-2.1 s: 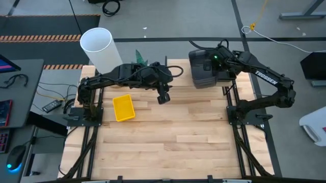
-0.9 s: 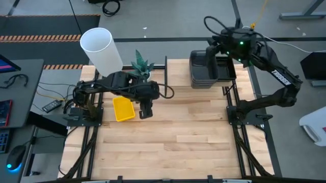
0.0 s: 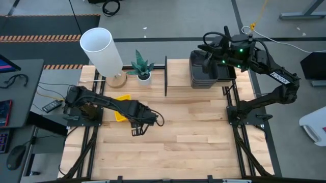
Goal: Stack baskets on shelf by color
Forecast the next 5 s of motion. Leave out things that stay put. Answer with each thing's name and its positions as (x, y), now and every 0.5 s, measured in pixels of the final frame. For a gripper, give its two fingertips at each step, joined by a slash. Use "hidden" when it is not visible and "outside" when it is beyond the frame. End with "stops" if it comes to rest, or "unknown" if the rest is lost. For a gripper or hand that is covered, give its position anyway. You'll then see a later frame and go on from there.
yellow basket: (124, 108) (124, 108) (124, 108) (124, 108) (125, 107) (136, 100) (149, 83) (155, 73) (160, 71) (169, 68) (174, 68)
robot's left gripper: (136, 118)/(137, 122) (126, 115)/(128, 118) (124, 114)/(126, 119) (124, 115)/(125, 120) (125, 118)/(125, 120) (135, 116)/(135, 116) (150, 96)/(150, 96) (159, 86)/(159, 86) (158, 90)/(158, 90) (175, 80)/(175, 80) (177, 84)/(177, 84)
robot's right gripper: (194, 51)/(197, 46) (192, 54)/(195, 50) (184, 60)/(186, 55) (180, 66)/(182, 61) (177, 66)/(180, 62) (179, 64)/(183, 59) (180, 61)/(184, 57) (185, 59)/(188, 55) (194, 54)/(197, 50) (193, 55)/(196, 51) (191, 59)/(195, 55)

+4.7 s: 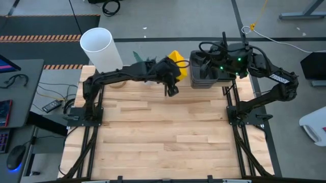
yellow basket: (174, 67) (174, 69) (175, 71) (177, 72) (178, 73) (179, 73) (178, 73) (178, 73) (178, 72) stops
robot's left gripper: (178, 80)/(178, 81) (176, 83)/(176, 83) (177, 84)/(177, 85) (175, 80)/(177, 86) (172, 77)/(175, 83) (184, 87)/(184, 93) (183, 92)/(183, 95) (188, 88)/(189, 91) (188, 82)/(189, 85) (185, 84)/(185, 86) (181, 92)/(181, 92)
robot's right gripper: (192, 57)/(195, 53) (191, 59)/(194, 55) (191, 59)/(194, 55) (191, 59)/(194, 55) (203, 61)/(206, 57) (204, 61)/(206, 58) (204, 61)/(206, 58) (204, 61)/(206, 58) (203, 61)/(206, 58) (213, 64)/(215, 60) (216, 76)/(215, 73)

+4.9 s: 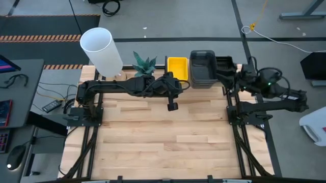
robot's left gripper: (182, 91)/(182, 92) (175, 89)/(175, 89) (171, 83)/(171, 83) (155, 69)/(155, 69) (155, 67)/(155, 68) (147, 90)/(147, 91) (129, 88)/(129, 89) (124, 86)/(124, 88) (127, 92)/(128, 93) (126, 98)/(126, 99) (127, 103)/(127, 104)
robot's right gripper: (215, 73)/(215, 69) (223, 86)/(220, 83) (212, 90)/(212, 90) (205, 96)/(205, 95) stops

